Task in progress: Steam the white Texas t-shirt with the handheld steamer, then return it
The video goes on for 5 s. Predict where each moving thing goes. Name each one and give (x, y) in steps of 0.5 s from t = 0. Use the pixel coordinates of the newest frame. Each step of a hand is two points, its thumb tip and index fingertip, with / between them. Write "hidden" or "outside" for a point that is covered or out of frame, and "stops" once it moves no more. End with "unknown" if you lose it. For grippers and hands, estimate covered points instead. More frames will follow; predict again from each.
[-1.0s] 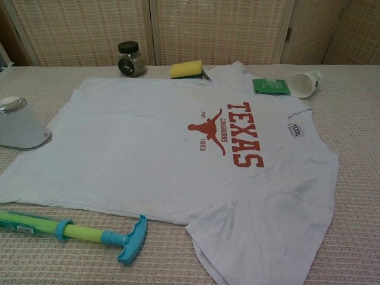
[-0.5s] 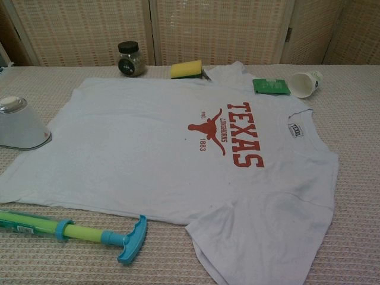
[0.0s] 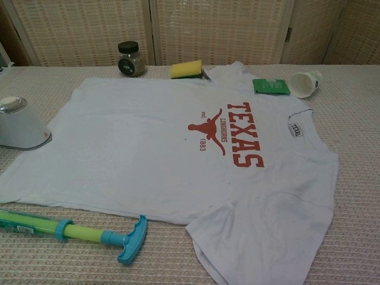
white handheld steamer: (14, 124) (14, 124) (14, 124) (14, 124) (15, 124) (27, 123) (58, 97) (116, 125) (140, 134) (130, 129) (92, 118)
left robot hand: outside (0, 110)/(6, 87) outside outside (0, 129)/(1, 103) (9, 131)/(12, 107) (40, 108)/(37, 76) (98, 128)/(104, 101) (125, 135)/(133, 111) (118, 132)/(125, 110) (78, 122)/(85, 99)
right robot hand: outside outside outside outside outside outside outside outside (363, 175)/(298, 160) (320, 192)/(268, 180) (326, 205)/(274, 192)

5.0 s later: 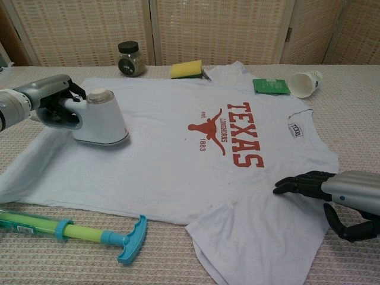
white handheld steamer: (92, 118) (134, 114) (132, 117) (87, 112) (49, 105) (99, 118) (104, 148) (66, 134) (11, 113) (4, 108) (6, 117)
left robot hand: (78, 122)/(85, 99) (118, 117)/(126, 93) (118, 118)/(125, 98) (75, 116)/(78, 96) (36, 111)/(37, 90) (82, 123)/(89, 98) (87, 147)/(99, 123) (49, 136)/(58, 113) outside outside outside
right robot hand: (326, 205)/(274, 192) (329, 206)/(276, 192) (326, 207)/(273, 193) (322, 208)/(270, 194) (322, 208)/(269, 194) (325, 208)/(271, 194) (323, 208)/(270, 194) (321, 208)/(268, 194) (323, 207)/(269, 192) (325, 205)/(270, 189) (326, 201)/(270, 185)

